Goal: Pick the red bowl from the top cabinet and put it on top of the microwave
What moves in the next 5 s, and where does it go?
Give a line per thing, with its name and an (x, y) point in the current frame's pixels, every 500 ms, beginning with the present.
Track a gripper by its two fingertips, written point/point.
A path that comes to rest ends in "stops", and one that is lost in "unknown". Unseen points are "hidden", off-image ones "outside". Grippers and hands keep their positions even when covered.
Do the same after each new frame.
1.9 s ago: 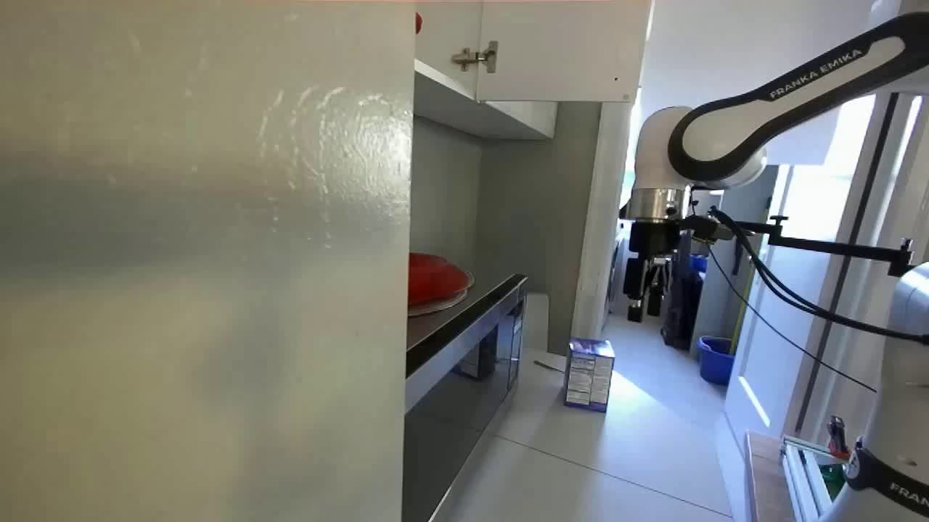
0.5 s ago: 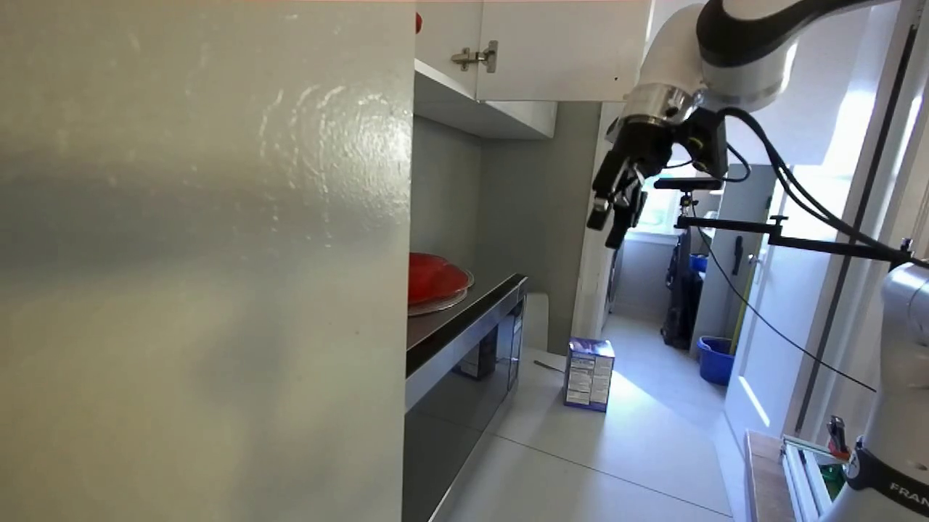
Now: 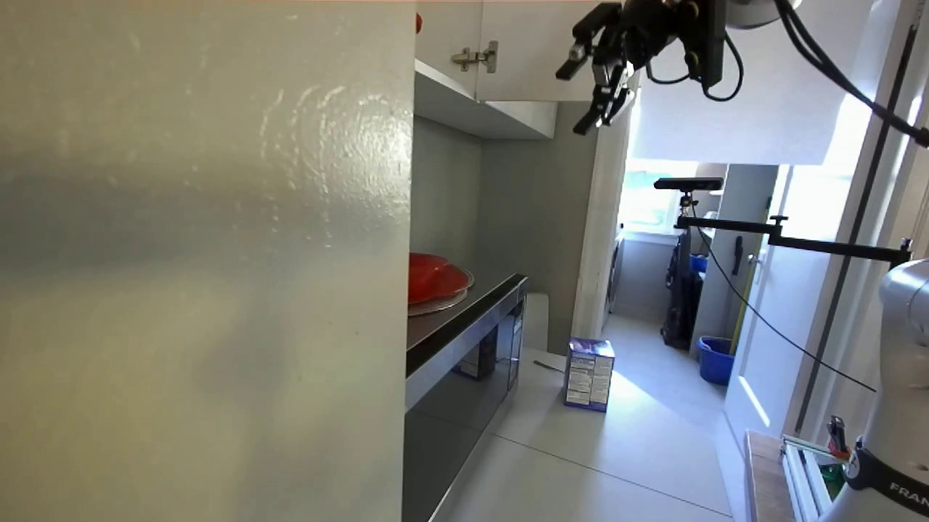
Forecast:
gripper: (579, 133)/(562, 82) (549, 44)/outside (504, 25)/outside (499, 26)/outside (498, 26)/outside (461, 12)/outside (444, 22)/outside (427, 15)/outside (425, 20)/outside (419, 24)/outside (414, 14)/outside

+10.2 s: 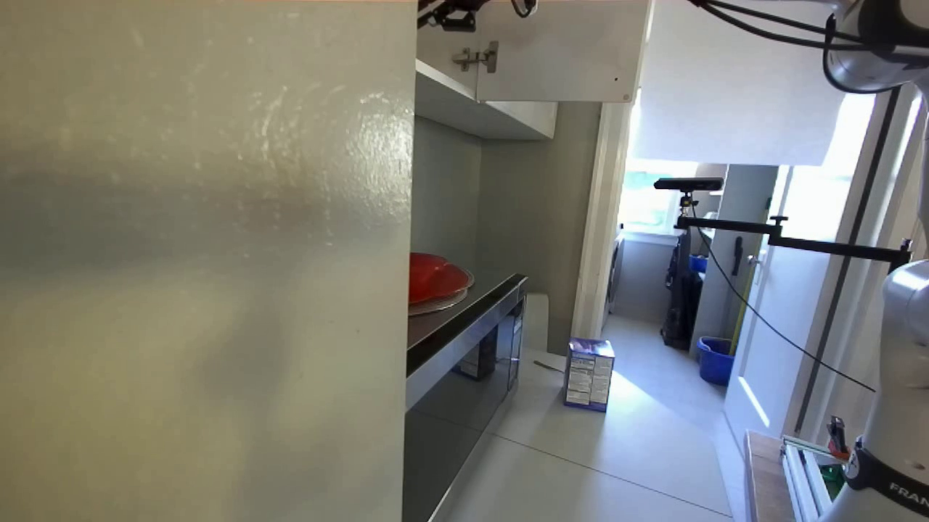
gripper: (414, 26)/(408, 14) (415, 27)/(408, 14) (415, 27)/(408, 13) (414, 27)/(407, 13) (413, 26)/(406, 12) (412, 26)/(406, 12) (412, 22)/(406, 9) (411, 18)/(404, 4) (408, 5)/outside outside outside

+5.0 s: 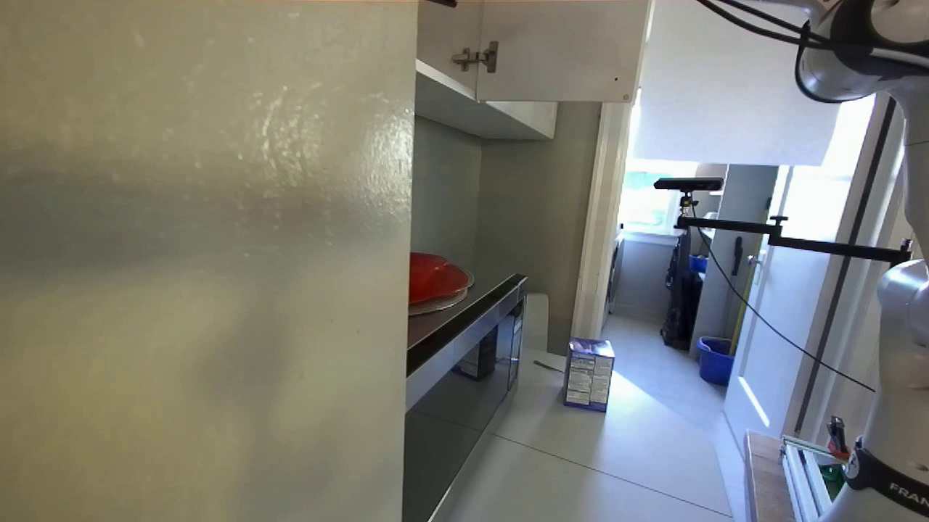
red bowl: hidden hidden hidden hidden hidden (462, 101) (431, 158) (413, 197) (401, 212) (388, 223) (379, 234)
gripper: outside outside outside outside (496, 27)/(496, 26) (493, 91)/(492, 90) (461, 141)/(460, 140) (444, 178)/(444, 177) (436, 195)/(435, 194) (419, 201)/(419, 201) (410, 210)/(409, 209)

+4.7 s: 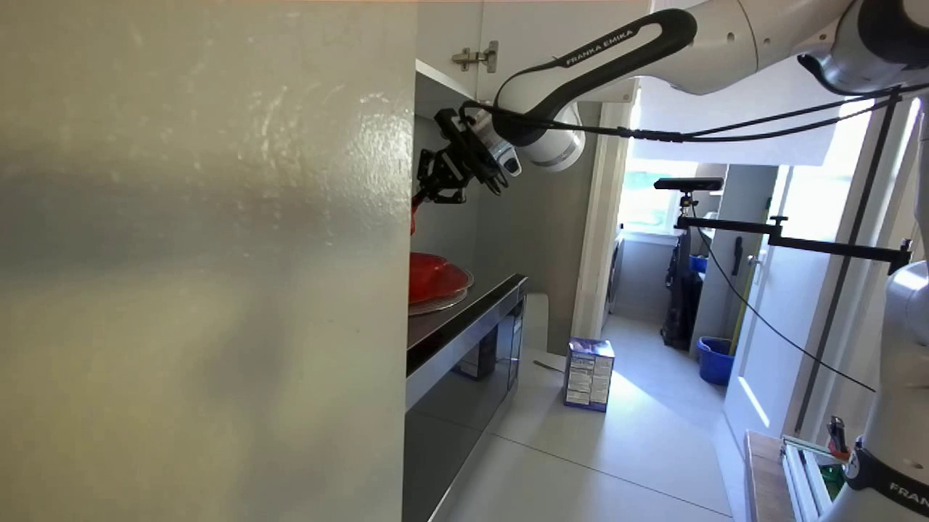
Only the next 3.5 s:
red bowl: (382, 228) (376, 240) (380, 244) (391, 249) stops
gripper: (413, 205)/(413, 204) (411, 215)/(410, 214) (406, 218)/(403, 213) (423, 217)/(406, 192) (461, 223)/(435, 191) (500, 197)/(469, 165) (557, 164)/(526, 134) (587, 147)/(563, 120)

